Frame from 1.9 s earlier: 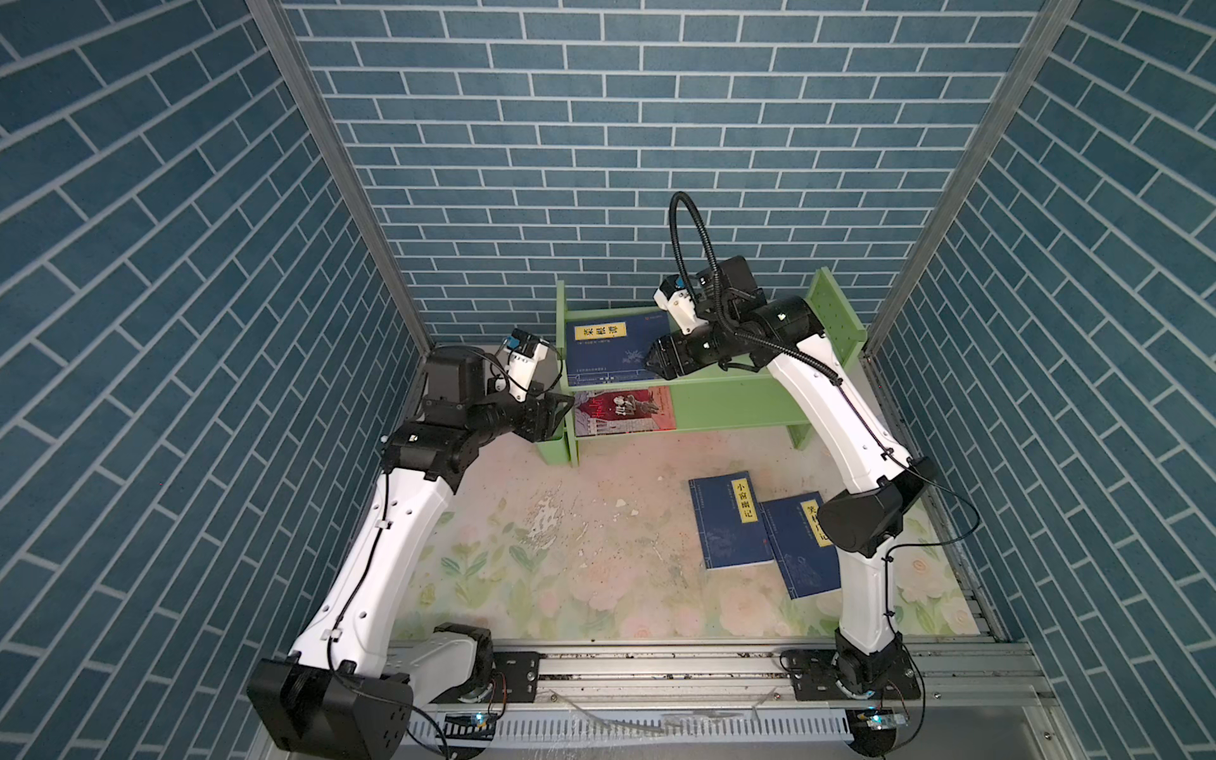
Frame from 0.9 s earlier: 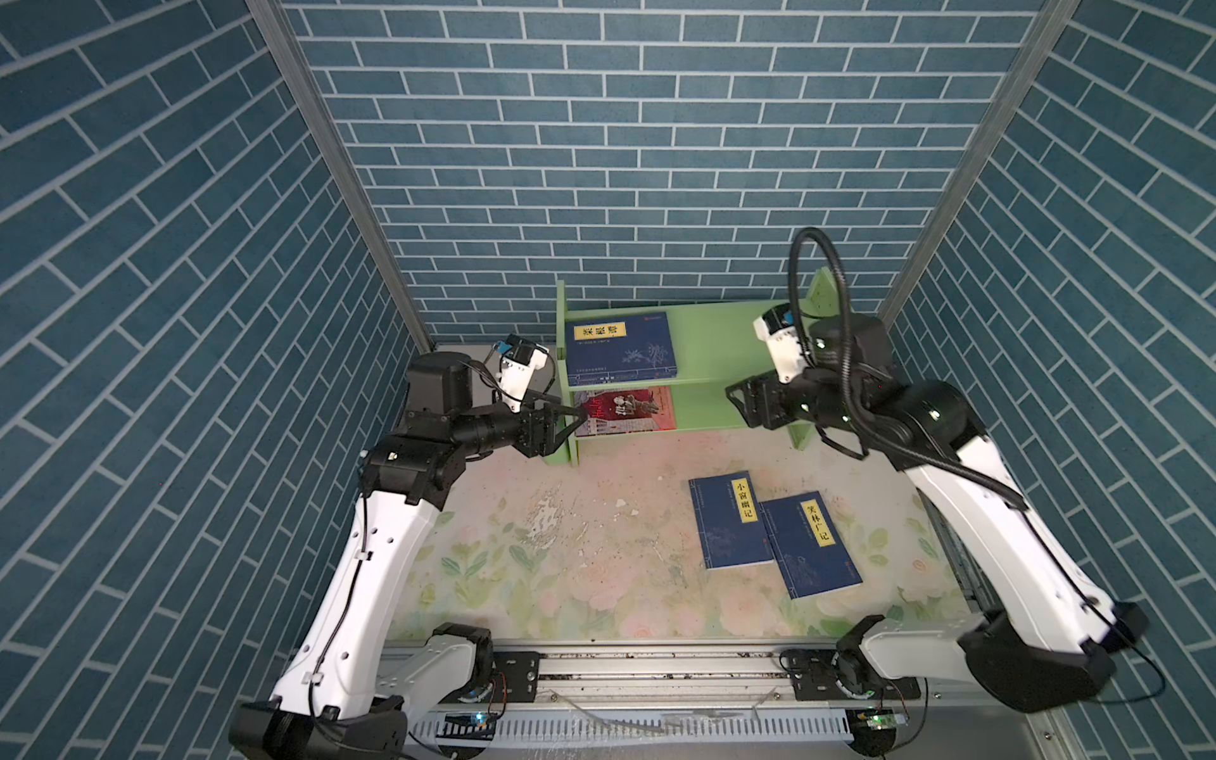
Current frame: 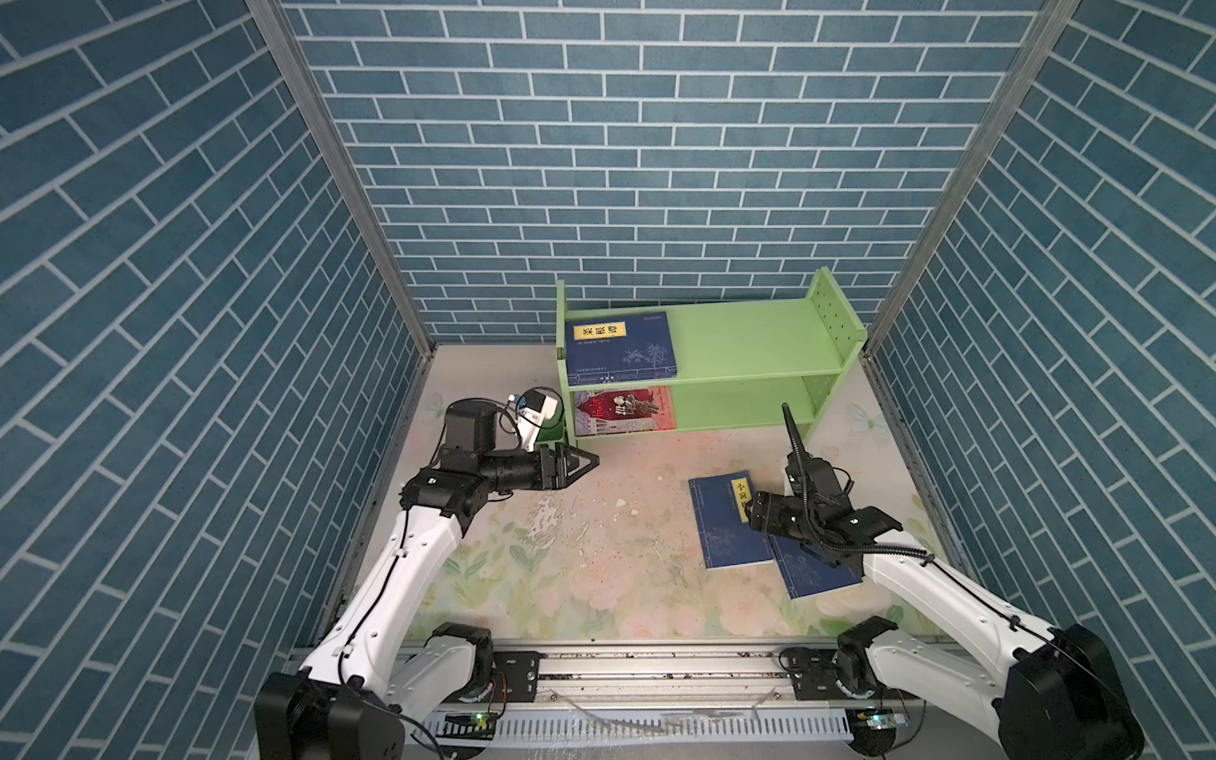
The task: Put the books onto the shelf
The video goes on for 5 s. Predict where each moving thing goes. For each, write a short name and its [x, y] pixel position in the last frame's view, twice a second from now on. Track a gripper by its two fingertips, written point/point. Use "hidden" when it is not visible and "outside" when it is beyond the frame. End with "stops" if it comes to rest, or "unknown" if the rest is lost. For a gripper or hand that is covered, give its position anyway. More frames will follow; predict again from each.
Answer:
blue book with yellow label: [730, 519] [730, 519] [709, 519] [684, 522] [670, 522] [664, 523] [648, 524] stops
robot's left gripper: [580, 462]/[598, 461] [576, 466]/[596, 464] [573, 482]/[593, 477] [584, 502]/[602, 495] [602, 516]/[620, 510] [620, 529]/[638, 524] [609, 535]/[630, 532] stops
robot's right gripper: [746, 509]/[782, 517] [732, 511]/[764, 516] [716, 510]/[740, 513] [689, 519]/[710, 519] [684, 516]/[705, 518] [673, 519]/[690, 521] [665, 522]/[678, 523] [663, 522]/[675, 524] [665, 531]/[679, 533] [661, 530]/[668, 532] [659, 528]/[662, 529]

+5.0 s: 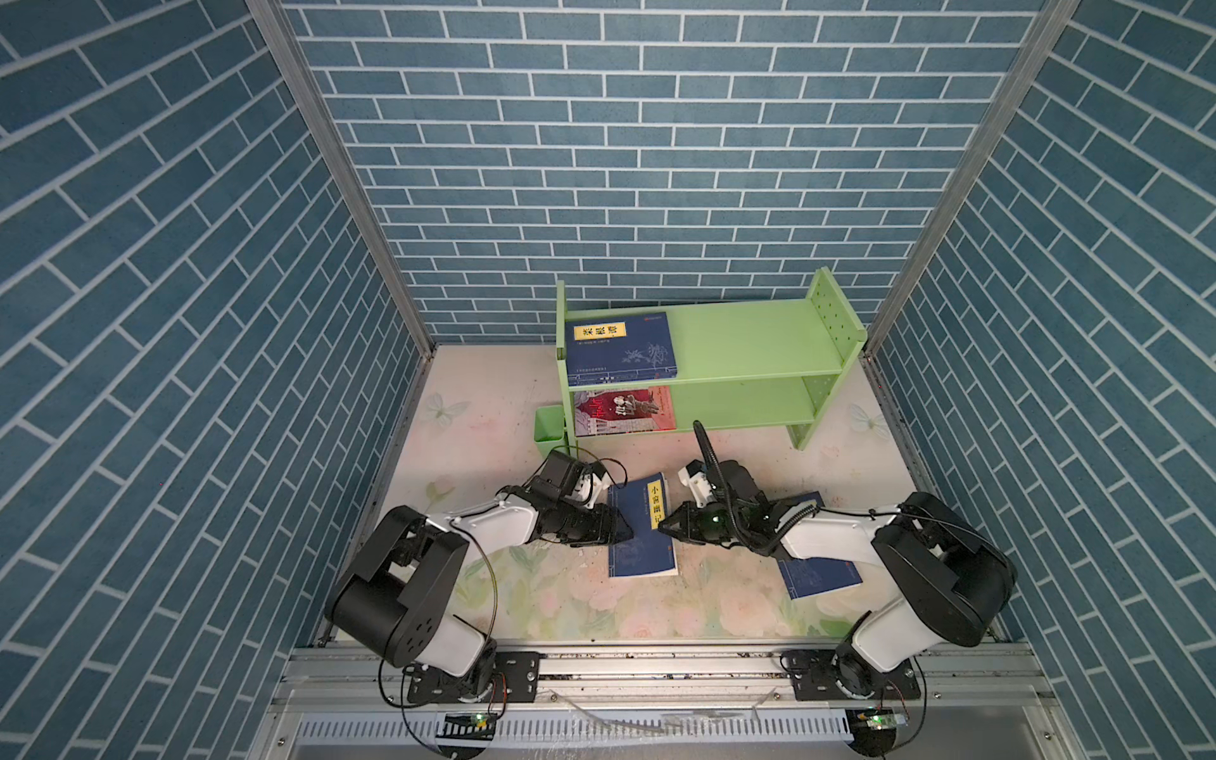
blue book with yellow label: [640, 524] [641, 519] [648, 511] [640, 503] [640, 502] [640, 429] [609, 345] [600, 320] [600, 322] [600, 329] [663, 384]
robot's left gripper: [609, 537]/[633, 535] [592, 510]/[613, 507] [600, 521]/[616, 514] [618, 514]/[622, 508] [622, 504]/[623, 502] [621, 435]/[623, 436] [598, 337]/[600, 337] [587, 336]/[589, 334] [588, 336]/[589, 334] [583, 362]/[589, 354] [590, 434]/[594, 437]
robot's right gripper: [659, 528]/[662, 529] [660, 521]/[663, 521] [672, 514]/[674, 514] [663, 502]/[664, 503] [669, 493]/[681, 497] [714, 451]/[729, 451] [696, 408]/[704, 408] [643, 394]/[647, 394] [624, 365]/[623, 365] [620, 362]/[620, 362] [692, 413]/[692, 413]

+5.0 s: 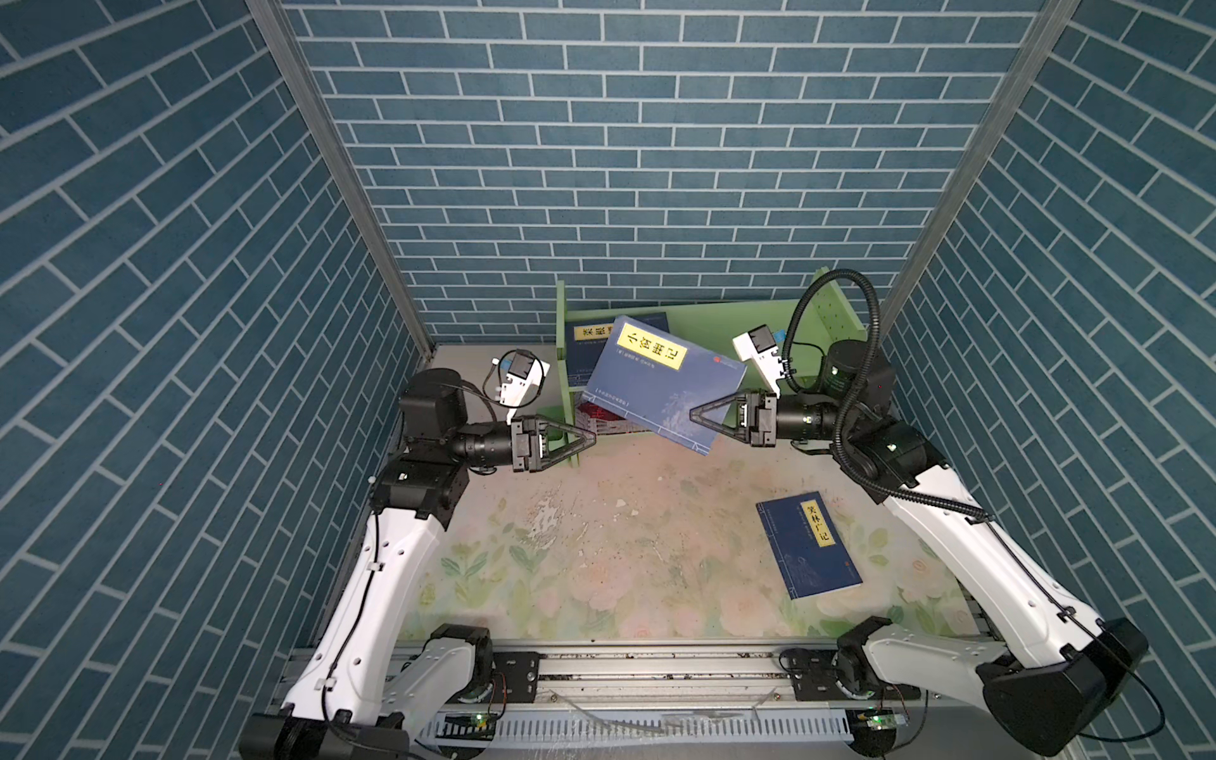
blue book with yellow label: [663, 384] [673, 433] [667, 428] [661, 412] [652, 388] [648, 389] [669, 338] [654, 335] [640, 330] [636, 337] [635, 340]
robot's left gripper: [590, 434]/[594, 437] [595, 443]/[593, 447] [621, 446]/[619, 449] [625, 429]/[625, 429] [618, 407]/[619, 408] [615, 410]/[616, 410] [557, 383]/[572, 383] [547, 378]/[562, 379] [550, 366]/[564, 367] stops
robot's right gripper: [692, 413]/[692, 413] [709, 458]/[708, 458] [704, 454]/[704, 454] [694, 445]/[694, 440] [684, 419]/[684, 419] [681, 410]/[681, 410] [698, 360]/[698, 361] [678, 351]/[679, 352] [663, 343]/[664, 345] [661, 350]/[662, 353] [660, 343]/[668, 355]

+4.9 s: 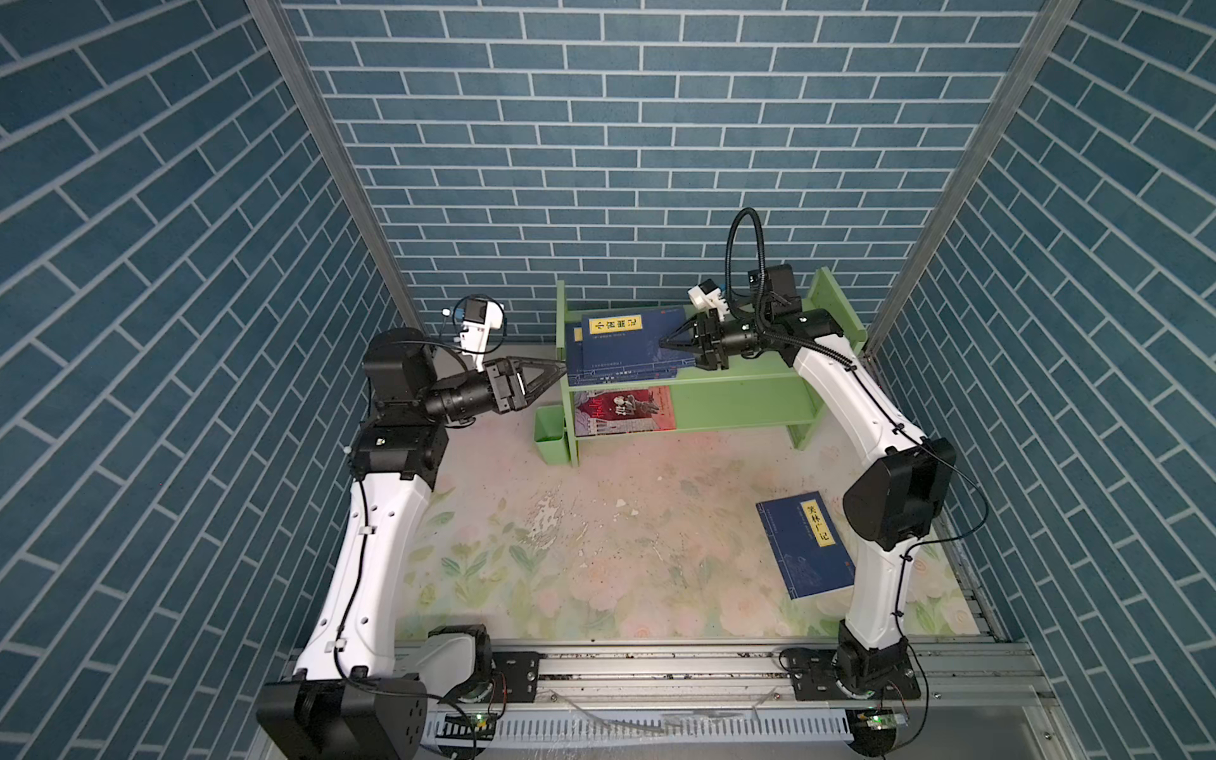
robot's left gripper: [553, 366]/[565, 366] [553, 371]/[565, 370] [553, 376]/[565, 376] [543, 389]/[563, 392] [540, 391]/[561, 395] [529, 384]/[556, 393] [539, 384]/[567, 398] [553, 383]/[580, 401] [553, 377]/[578, 393] [550, 372]/[576, 388] [547, 370]/[573, 385]
robot's right gripper: [660, 344]/[666, 355] [663, 342]/[678, 353] [672, 345]/[692, 351] [676, 344]/[693, 347] [670, 345]/[685, 347] [658, 338]/[673, 341] [657, 336]/[672, 338] [689, 369]/[700, 369] stops

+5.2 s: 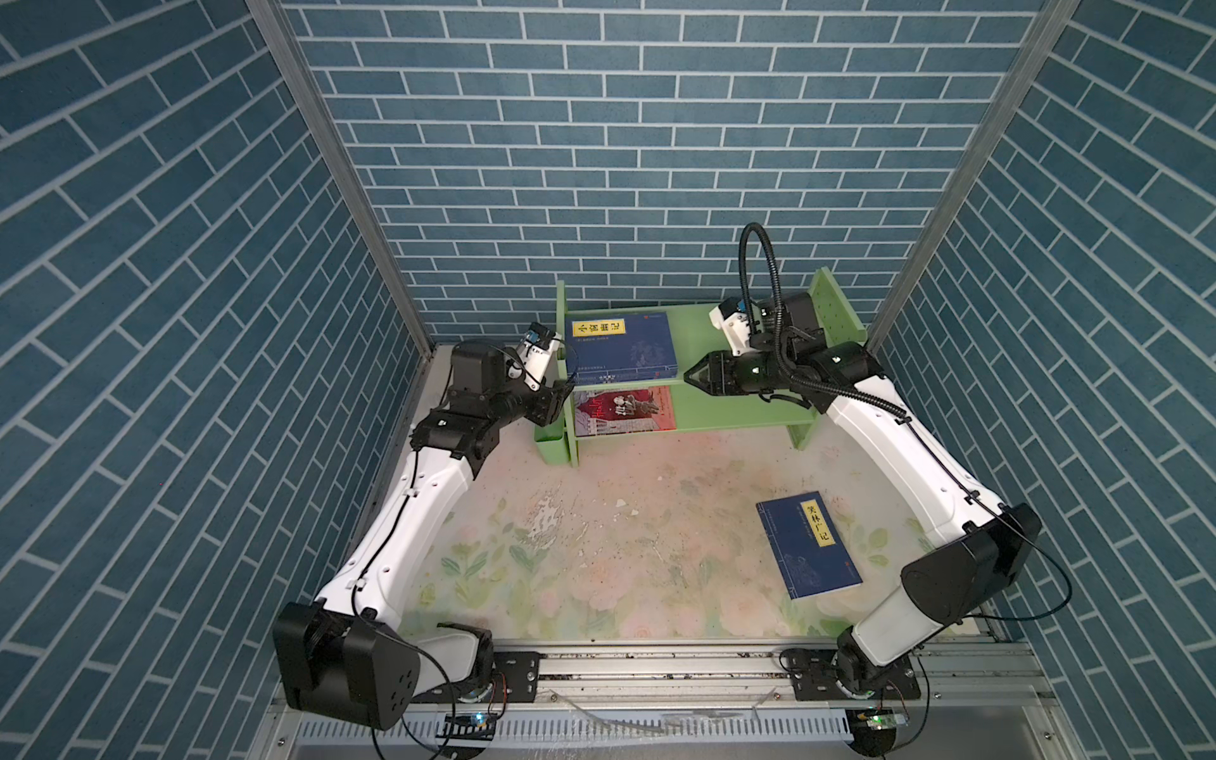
blue book with yellow label: [809, 543] [809, 543] [809, 543] [809, 543] [809, 543] [809, 543] [809, 543] [808, 543] [801, 544] [786, 545] [771, 547]
robot's left gripper: [546, 370]/[573, 385] [545, 370]/[572, 384] [545, 370]/[573, 384] [546, 370]/[574, 384] [544, 380]/[573, 394] [575, 437]/[597, 454] [593, 468]/[610, 474] [595, 474]/[613, 479] [591, 474]/[611, 478] [599, 482]/[619, 486] [607, 500]/[629, 500]
robot's right gripper: [685, 378]/[698, 377] [681, 378]/[697, 378] [671, 374]/[689, 372] [669, 376]/[687, 372] [670, 379]/[690, 375] [740, 476]/[772, 473] [807, 505]/[851, 529] [815, 504]/[849, 533] [799, 502]/[826, 527] [800, 519]/[832, 543] [775, 529]/[806, 550]

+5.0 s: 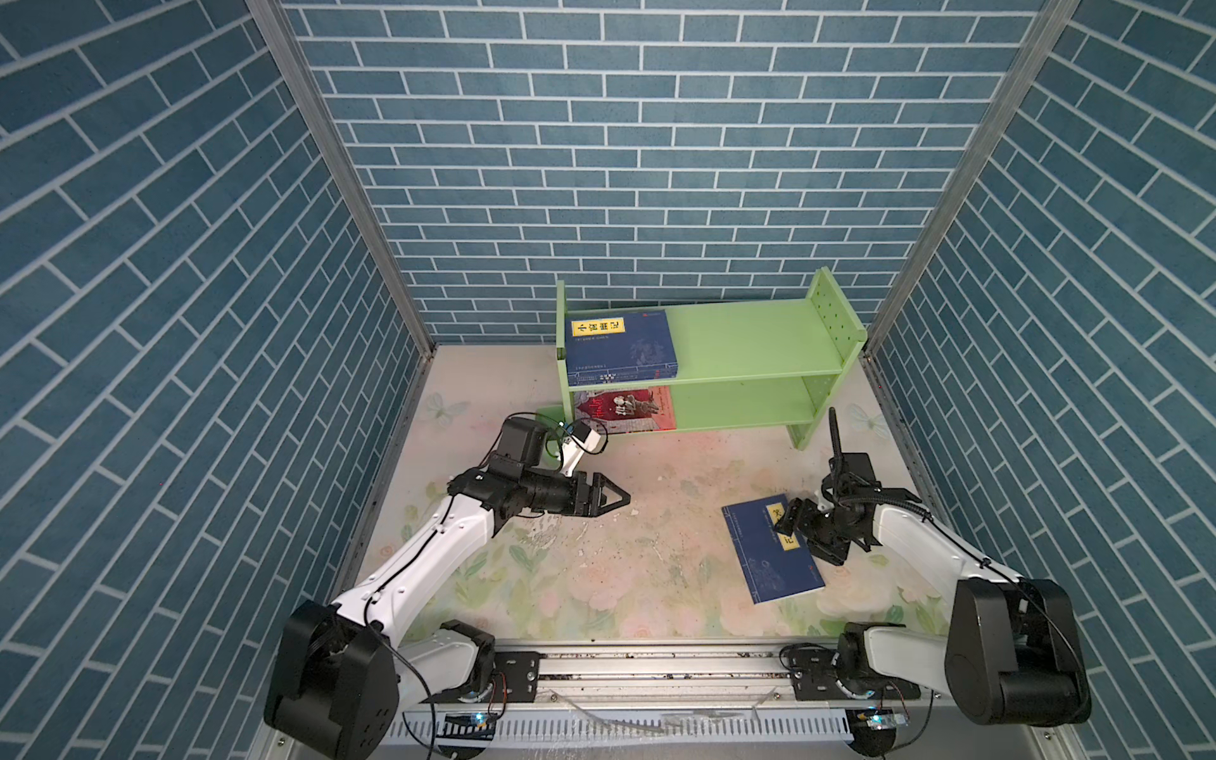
blue book with yellow label: [771, 547] [726, 543] [721, 543] [708, 543] [693, 545] [686, 544] [684, 540] [684, 543] [686, 541] [689, 531] [690, 522]
robot's left gripper: [607, 500]/[629, 500] [620, 512]/[642, 512] [642, 528]/[663, 530] [652, 540]/[673, 541] [648, 546]/[671, 546] [651, 547]/[673, 548] [650, 547]/[673, 549] [651, 548]/[673, 549] [642, 534]/[665, 538] [622, 509]/[639, 513] [639, 508]/[649, 509]
robot's right gripper: [775, 529]/[806, 550] [730, 537]/[761, 552] [741, 535]/[771, 551] [722, 533]/[742, 542] [708, 543]/[723, 550] [704, 543]/[715, 548] [705, 540]/[710, 542] [703, 545]/[708, 549] [706, 541]/[708, 542] [711, 525]/[713, 526] [710, 516]/[712, 516]

